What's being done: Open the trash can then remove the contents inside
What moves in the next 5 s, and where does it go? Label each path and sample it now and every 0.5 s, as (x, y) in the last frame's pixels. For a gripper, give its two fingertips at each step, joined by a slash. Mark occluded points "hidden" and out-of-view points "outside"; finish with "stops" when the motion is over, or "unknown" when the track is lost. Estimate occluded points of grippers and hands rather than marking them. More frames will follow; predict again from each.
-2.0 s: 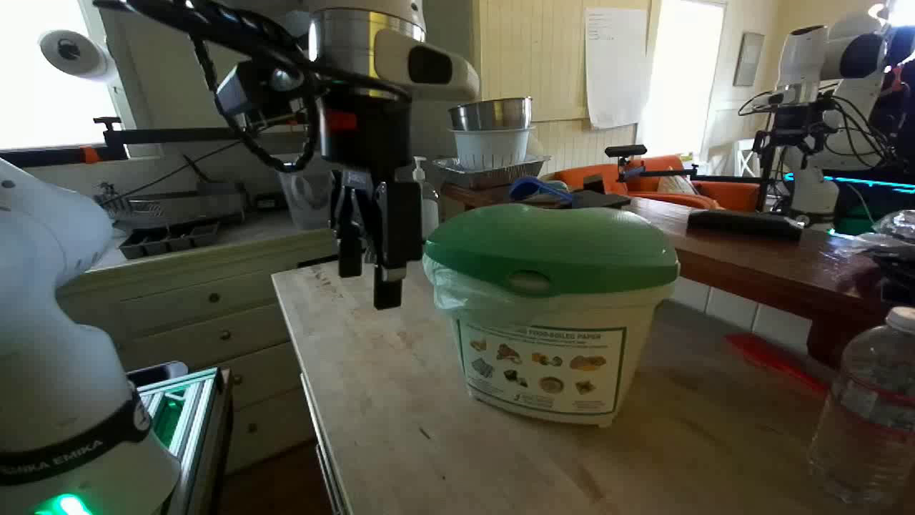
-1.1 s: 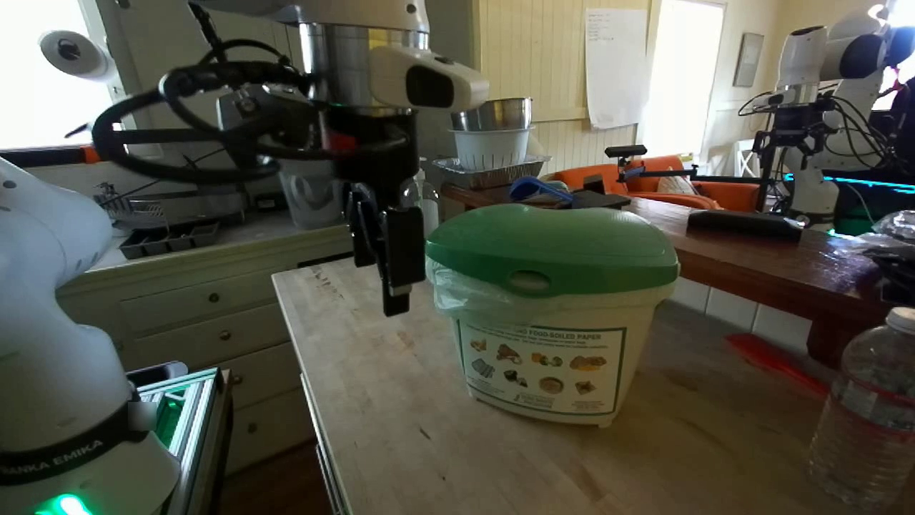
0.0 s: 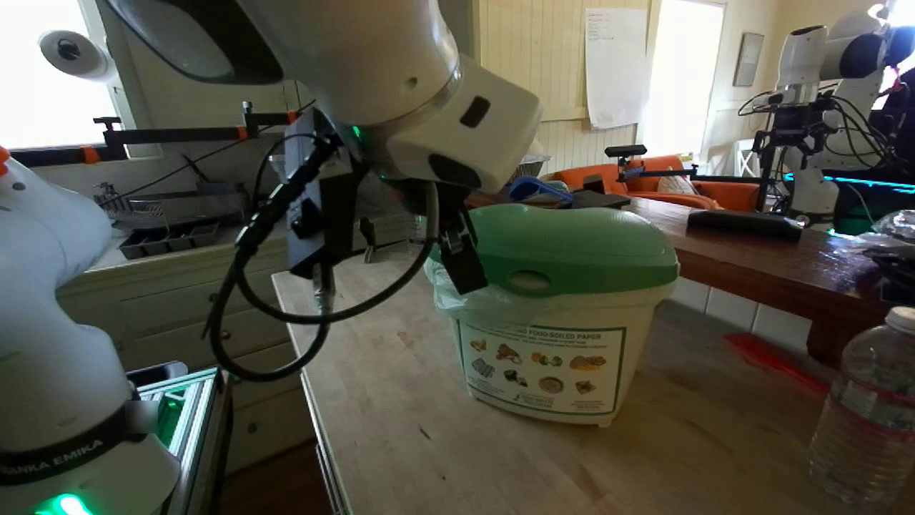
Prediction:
green trash can lid: (550, 249) (554, 249) (556, 248) (557, 245) (560, 233) (565, 198) (570, 159) (572, 142) (573, 135) (573, 129) (573, 124)
gripper: (473, 283)/(453, 219) (484, 283)/(470, 215) (486, 294)/(474, 225) (493, 288)/(478, 222) (498, 271)/(477, 207) (499, 216)/(468, 160) (511, 150)/(471, 110) (516, 116)/(472, 88) (510, 94)/(464, 73) (507, 94)/(461, 77) (511, 85)/(464, 70)

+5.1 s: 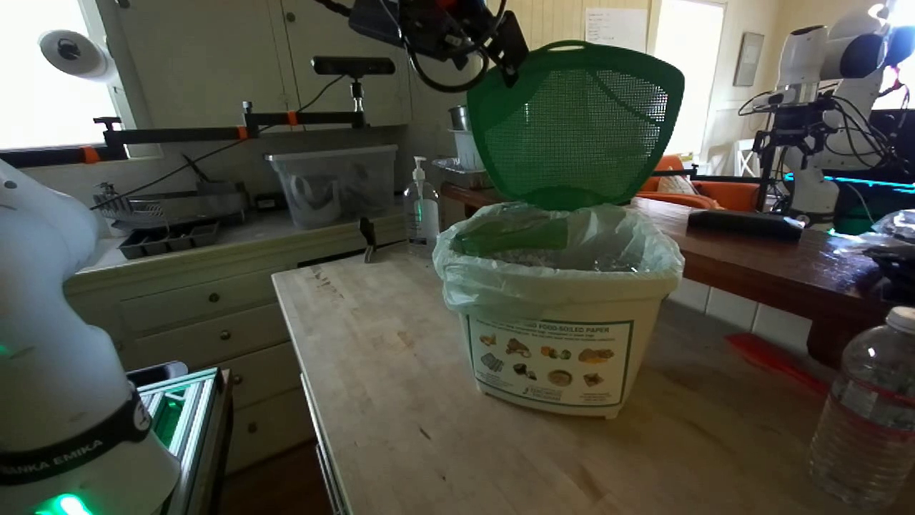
green and clear snack bag: (520, 292) (520, 292) (520, 292) (520, 292) (520, 292) (520, 292) (520, 292) (520, 290) (520, 283) (520, 277) (516, 240)
gripper: (511, 84)/(464, 69) (515, 89)/(470, 73) (504, 94)/(463, 80) (490, 122)/(459, 98) (495, 209)/(475, 165) (513, 261)/(496, 211) (528, 246)/(506, 199) (540, 256)/(523, 226) (538, 251)/(535, 247) (537, 238)/(536, 236) (526, 198)/(526, 196)

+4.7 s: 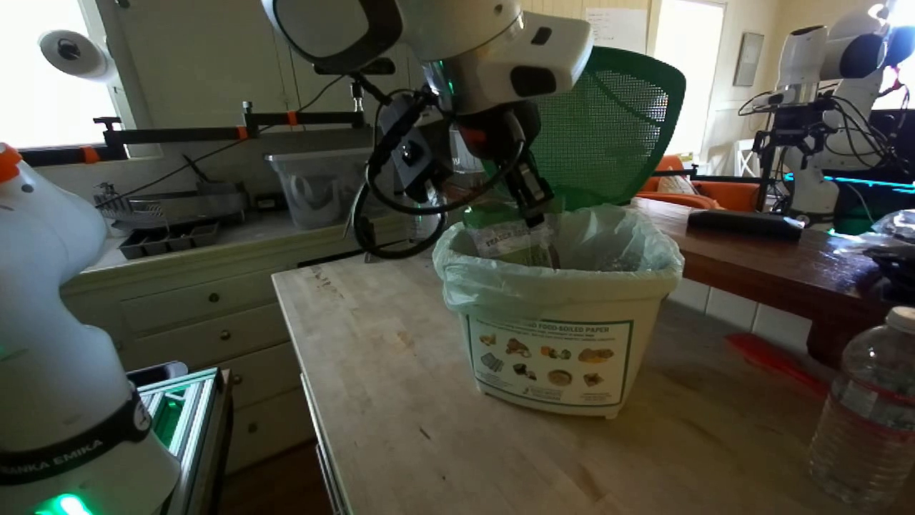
green and clear snack bag: (520, 273) (512, 211) (497, 156) (469, 125) (417, 149) (391, 185) (376, 224) (380, 268) (388, 298) stops
gripper: (534, 223)/(533, 222) (522, 166)/(521, 164) (502, 101)/(501, 100) (470, 72)/(469, 72) (420, 99)/(419, 99) (387, 134)/(385, 133) (388, 178)/(386, 177) (392, 222)/(391, 220) (402, 246)/(394, 236) (421, 245)/(393, 217) (433, 230)/(396, 200)

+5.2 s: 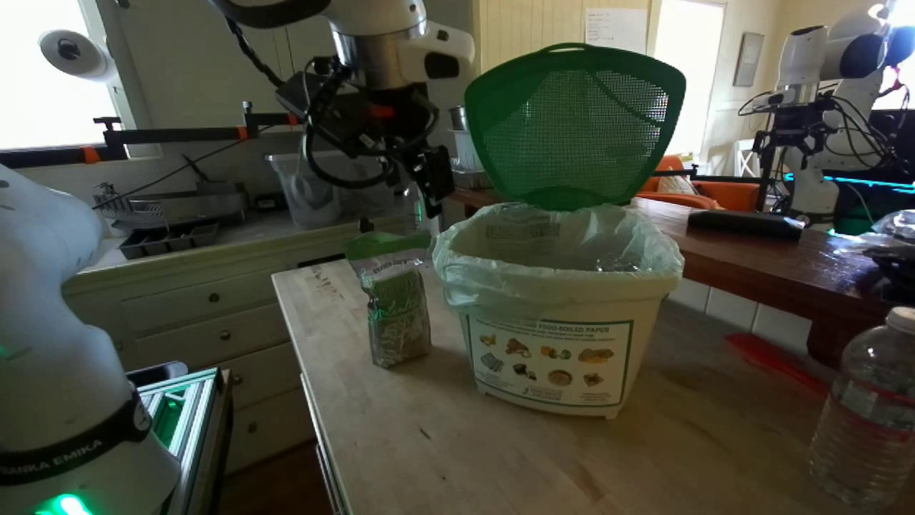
gripper: (433, 216)/(395, 188) (460, 194)/(416, 175) (493, 199)/(445, 185) (507, 191)/(458, 180) (564, 193)/(509, 190) (610, 215)/(547, 214) (644, 234)/(575, 235) (655, 251)/(583, 251) (650, 258)/(580, 257) (655, 263)/(583, 262) (659, 269)/(588, 268)

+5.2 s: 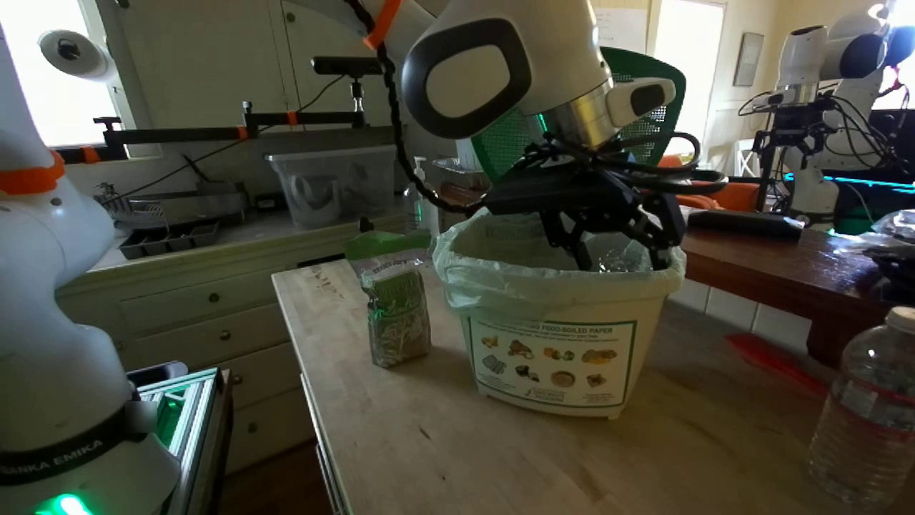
crushed clear plastic bottle: (609, 308) (609, 304) (609, 301) (610, 280) (610, 250) (606, 221) (599, 193) (595, 162) (605, 142) (618, 142) (629, 148)
gripper: (658, 272)/(588, 271) (651, 278)/(596, 276) (647, 275)/(601, 274) (646, 260)/(604, 261) (649, 229)/(604, 233) (642, 195)/(605, 201) (638, 173)/(602, 181) (636, 143)/(605, 152) (646, 118)/(616, 128) (665, 103)/(633, 114) (684, 113)/(647, 123)

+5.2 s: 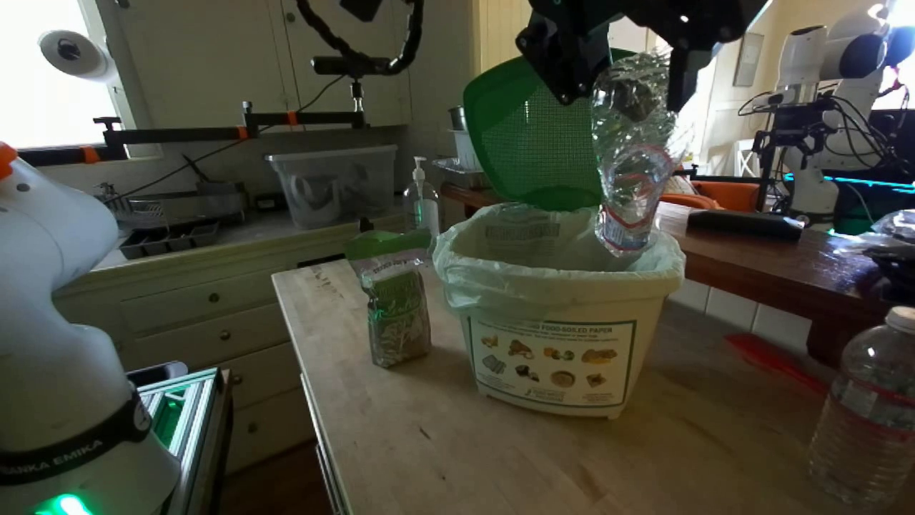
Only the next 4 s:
crushed clear plastic bottle: (633, 150) (649, 179) (652, 240) (649, 302) (633, 353) (609, 480) (635, 513) stops
gripper: (694, 118)/(655, 128) (711, 153)/(667, 160) (707, 226)/(665, 225) (710, 297)/(664, 288) (697, 354)/(653, 337) (725, 383)/(630, 343) (732, 380)/(629, 338) (764, 344)/(634, 306) (760, 191)/(630, 199)

